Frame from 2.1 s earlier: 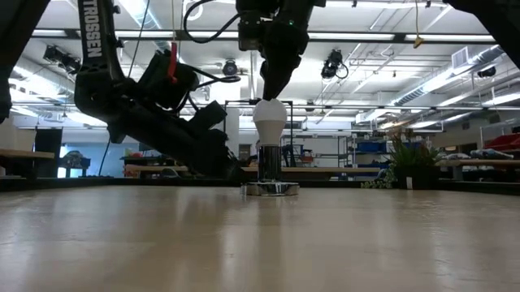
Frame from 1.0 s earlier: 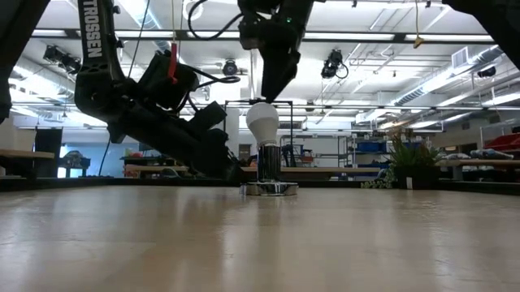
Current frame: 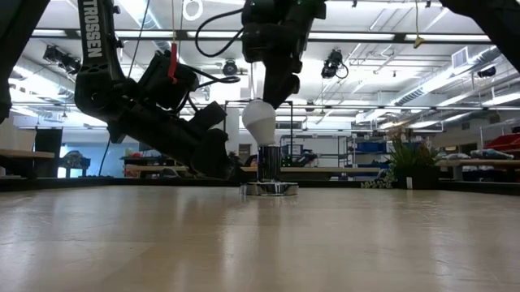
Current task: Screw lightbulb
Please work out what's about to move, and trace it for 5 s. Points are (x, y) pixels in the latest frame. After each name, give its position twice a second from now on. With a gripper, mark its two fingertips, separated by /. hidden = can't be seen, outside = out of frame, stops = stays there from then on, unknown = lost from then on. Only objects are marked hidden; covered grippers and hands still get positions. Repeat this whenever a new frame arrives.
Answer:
white lightbulb: (260, 127) (258, 127) (258, 127) (261, 127) (267, 127) (268, 127) (269, 127) (271, 127) (273, 127) (276, 127) (278, 127)
robot's right gripper: (265, 100)/(268, 111) (267, 102)/(274, 110) (247, 94)/(260, 106) (242, 103)/(256, 111) (260, 108)/(270, 116) (262, 106)/(271, 112) (263, 107)/(273, 113) (261, 107)/(278, 116) (266, 108)/(272, 115) (268, 107)/(269, 113) (247, 103)/(260, 111)

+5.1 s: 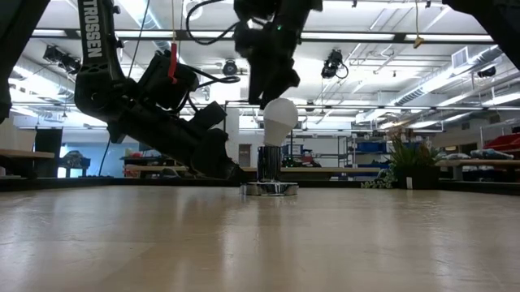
robot's right gripper: (250, 100)/(261, 108) (274, 73)/(272, 82) (276, 101)/(277, 106) (265, 99)/(268, 104) (281, 82)/(285, 92) (284, 107)/(286, 112) (269, 103)/(271, 110) (280, 99)/(283, 107) (273, 107)/(275, 113) (261, 103)/(264, 109) (254, 99)/(258, 107)

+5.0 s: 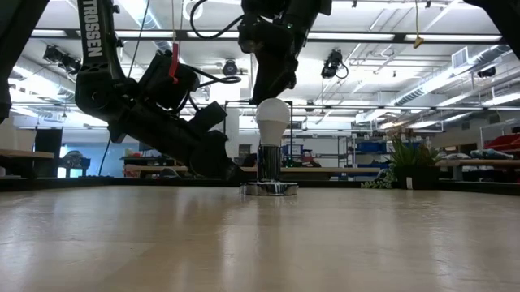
white lightbulb: (272, 127) (272, 127) (272, 127) (269, 127) (269, 127) (269, 127) (271, 126) (283, 126) (289, 126) stops
chrome lamp socket: (269, 172) (269, 172) (269, 172) (269, 172) (269, 172) (269, 172) (271, 172) (283, 172) (289, 172) stops
robot's left gripper: (246, 181)/(246, 181) (246, 181)/(246, 181) (246, 181)/(246, 181) (246, 181)/(246, 181) (246, 181)/(247, 181) (247, 181)/(247, 181) (249, 180)/(249, 180) (262, 182)/(262, 182) (267, 184)/(267, 184) stops
robot's right gripper: (254, 99)/(258, 107) (262, 78)/(265, 86) (274, 98)/(274, 99) (269, 97)/(269, 98) (262, 79)/(264, 82) (263, 76)/(270, 86) (260, 87)/(267, 96) (274, 90)/(279, 99) (285, 91)/(288, 101) (287, 102)/(290, 111) (279, 101)/(296, 110)

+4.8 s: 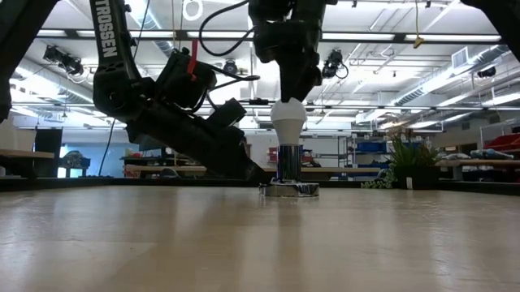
robot's right gripper: (284, 102)/(291, 111) (281, 99)/(297, 108) (280, 88)/(279, 99) (280, 104)/(281, 113) (272, 106)/(290, 113) (274, 85)/(272, 94) (284, 107)/(280, 114) (274, 113)/(293, 121) (276, 87)/(276, 96) (287, 108)/(282, 114) (279, 114)/(298, 121)

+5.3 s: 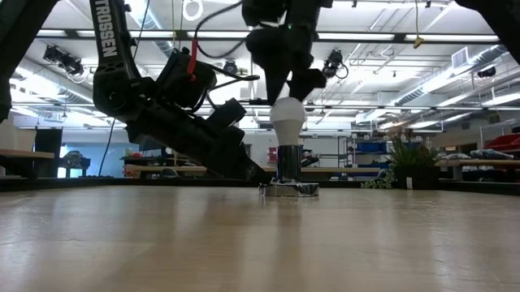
robot's right gripper: (270, 104)/(288, 114) (285, 88)/(280, 97) (291, 108)/(286, 115) (279, 107)/(300, 116) (279, 87)/(285, 100) (295, 108)/(283, 116) (283, 116)/(299, 124) (267, 80)/(277, 95) (288, 95)/(281, 104) (292, 112)/(295, 119) (280, 106)/(298, 117)

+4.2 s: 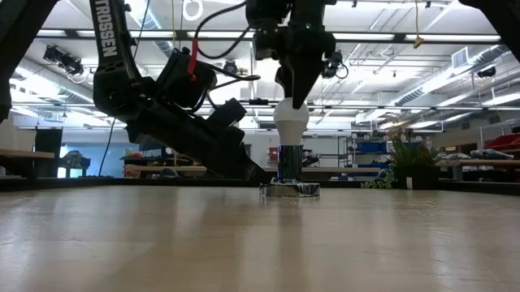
robot's right gripper: (295, 108)/(288, 115) (283, 112)/(302, 120) (274, 90)/(285, 103) (288, 99)/(280, 106) (283, 109)/(286, 118) (278, 104)/(293, 115) (288, 90)/(279, 99) (293, 106)/(284, 112) (279, 106)/(298, 113) (276, 90)/(291, 101) (295, 95)/(284, 102)

